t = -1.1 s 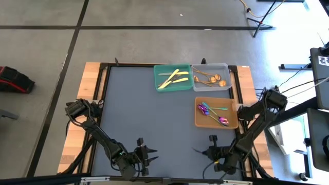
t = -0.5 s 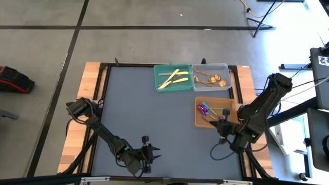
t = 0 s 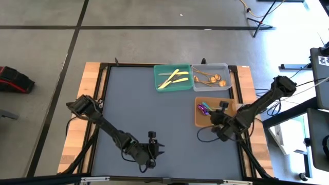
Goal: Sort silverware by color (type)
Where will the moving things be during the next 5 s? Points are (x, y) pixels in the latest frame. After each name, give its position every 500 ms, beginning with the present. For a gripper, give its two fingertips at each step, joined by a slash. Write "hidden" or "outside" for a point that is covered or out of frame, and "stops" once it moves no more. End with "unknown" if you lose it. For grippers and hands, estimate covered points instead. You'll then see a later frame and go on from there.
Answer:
robot's left gripper: (165, 147)/(164, 152) (168, 142)/(167, 147) (158, 111)/(158, 116) (153, 97)/(154, 102) (148, 93)/(149, 97) (141, 94)/(142, 97) (138, 97)/(139, 101) (136, 98)/(137, 102) (133, 100)/(133, 101) (131, 100)/(131, 100) (130, 100)/(130, 100)
robot's right gripper: (209, 112)/(209, 111) (206, 114)/(208, 108) (199, 108)/(200, 102) (199, 102)/(199, 99) (204, 99)/(205, 97) (205, 99)/(206, 98) (206, 100)/(206, 98) stops

